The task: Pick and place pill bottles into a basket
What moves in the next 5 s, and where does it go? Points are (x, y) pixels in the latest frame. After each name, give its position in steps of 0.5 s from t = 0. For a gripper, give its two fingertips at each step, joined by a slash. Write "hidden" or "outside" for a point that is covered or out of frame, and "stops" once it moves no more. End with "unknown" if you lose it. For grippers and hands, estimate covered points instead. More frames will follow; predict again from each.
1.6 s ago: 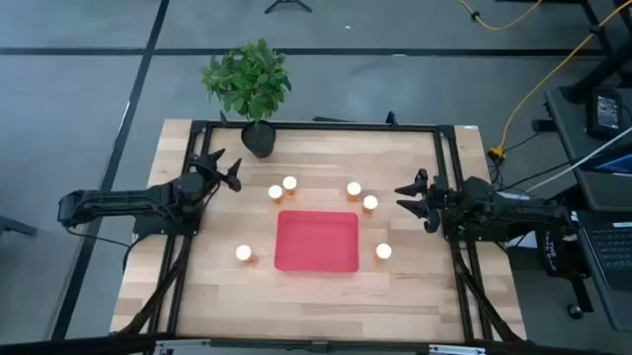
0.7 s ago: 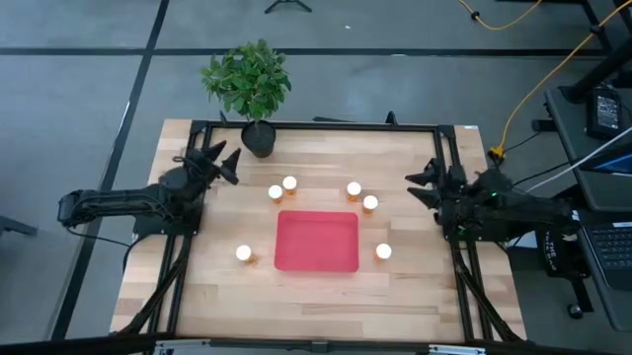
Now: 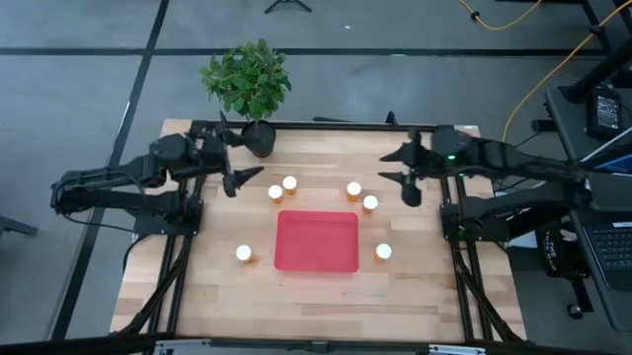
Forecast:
robot's left gripper: (259, 140)/(265, 167) (259, 152)/(257, 182) (271, 148)/(264, 174) (291, 158)/(290, 184) (281, 175)/(276, 203) (280, 168)/(275, 196) (265, 176)/(260, 200) (277, 188)/(271, 209) (274, 186)/(270, 206) (273, 178)/(272, 198) (279, 184)/(277, 204)
robot's right gripper: (377, 175)/(379, 162) (374, 176)/(378, 164) (376, 177)/(380, 165) (385, 181)/(386, 167) (385, 178)/(387, 165) (380, 176)/(381, 162) (375, 176)/(377, 162) (375, 185)/(376, 171) stops

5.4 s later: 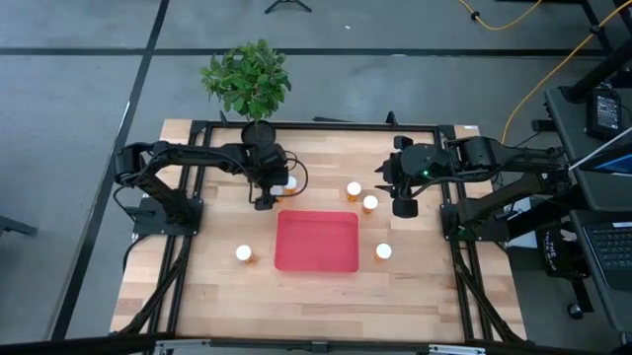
orange pill bottle with white cap: (275, 194) (275, 194) (275, 194) (275, 194) (275, 194) (278, 191) (285, 184) (290, 208) (292, 222) (289, 221) (285, 221)
robot's left gripper: (280, 183)/(278, 201) (279, 184)/(278, 201) (276, 188)/(275, 205) (278, 185)/(277, 202) (278, 187)/(277, 200) (279, 186)/(279, 198) (289, 178)/(287, 192) (301, 204)/(296, 217) (293, 219)/(288, 232) (291, 216)/(288, 229) (293, 201)/(286, 225)

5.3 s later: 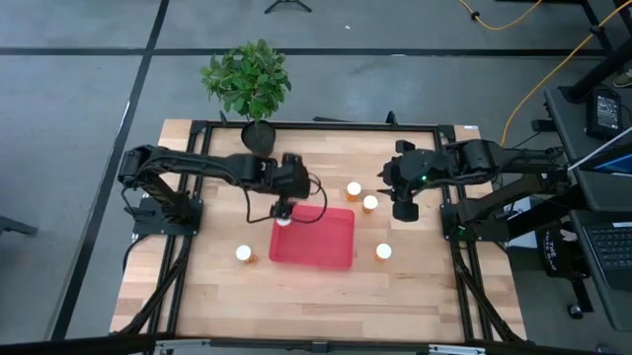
robot's left gripper: (303, 173)/(298, 198) (289, 130)/(294, 161) (278, 123)/(287, 154) (275, 124)/(284, 154) (274, 122)/(283, 152) stops
robot's right gripper: (378, 192)/(378, 178) (369, 216)/(370, 204) (367, 208)/(373, 189) (368, 209)/(375, 190) (365, 209)/(372, 190) (363, 209)/(373, 191) (362, 206)/(374, 190) (365, 211)/(378, 194) stops

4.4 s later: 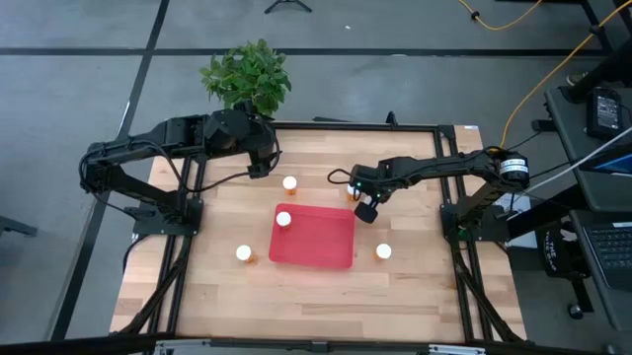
robot's left gripper: (274, 120)/(281, 150) (274, 120)/(281, 150) (274, 120)/(281, 150) (274, 120)/(281, 150) (274, 120)/(281, 151) (274, 123)/(280, 153) (275, 126)/(280, 156) (276, 127)/(281, 158) (276, 127)/(280, 158) (277, 128)/(281, 159) (280, 140)/(281, 170)
robot's right gripper: (363, 212)/(375, 194) (365, 210)/(374, 196) (366, 209)/(373, 198) (370, 210)/(377, 200) (361, 203)/(368, 192) (344, 214)/(350, 201) (335, 225)/(339, 212) (335, 229)/(340, 216) (342, 232)/(346, 219) (340, 232)/(347, 213) (331, 208)/(340, 186)

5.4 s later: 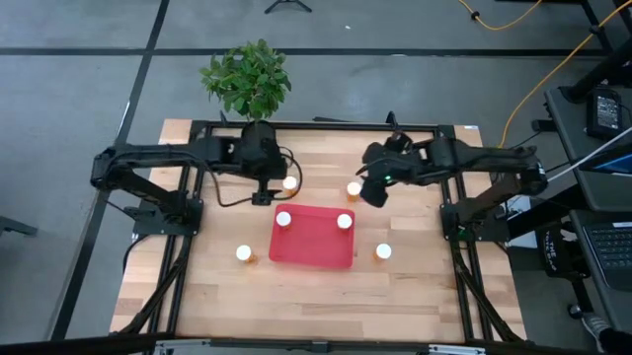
orange pill bottle with white cap: (289, 185) (289, 185) (290, 185) (291, 184) (291, 183) (293, 182) (299, 183) (303, 195) (298, 212) (294, 223) (294, 224)
robot's left gripper: (284, 163)/(282, 190) (292, 169)/(290, 193) (292, 169)/(290, 191) (292, 170)/(292, 191) (292, 178)/(292, 191) (292, 180)/(292, 191) (305, 168)/(303, 181) (306, 191)/(302, 205) (301, 205)/(297, 218) (299, 216)/(295, 228) (296, 209)/(291, 229)
robot's right gripper: (362, 178)/(374, 155) (370, 175)/(381, 150) (373, 172)/(382, 146) (376, 166)/(385, 140) (376, 164)/(386, 138) (376, 163)/(386, 139) (375, 163)/(385, 138) (375, 163)/(385, 138) (375, 163)/(385, 138) (374, 163)/(384, 137) (370, 166)/(381, 141)

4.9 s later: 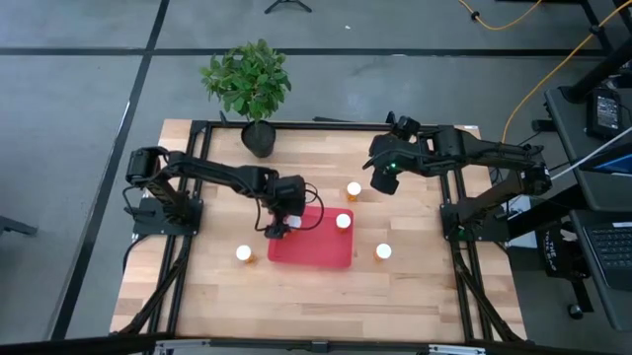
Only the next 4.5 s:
orange pill bottle with white cap: (354, 191) (354, 191) (354, 191) (354, 191) (354, 191) (354, 191) (353, 190) (350, 190) (339, 192) (329, 203)
robot's left gripper: (295, 213)/(290, 231) (310, 177)/(305, 201) (310, 160)/(305, 186) (309, 155)/(305, 181) (308, 150)/(305, 177) (308, 151)/(305, 177) (307, 151)/(304, 178) (308, 153)/(304, 179) (284, 136)/(283, 162) (253, 120)/(260, 147)
robot's right gripper: (373, 163)/(384, 138) (362, 181)/(369, 156) (360, 202)/(368, 181) (353, 192)/(360, 172) (352, 199)/(358, 179) (350, 199)/(355, 180) (350, 197)/(355, 183) (352, 194)/(355, 184) (341, 191)/(343, 179) (332, 206)/(333, 192)

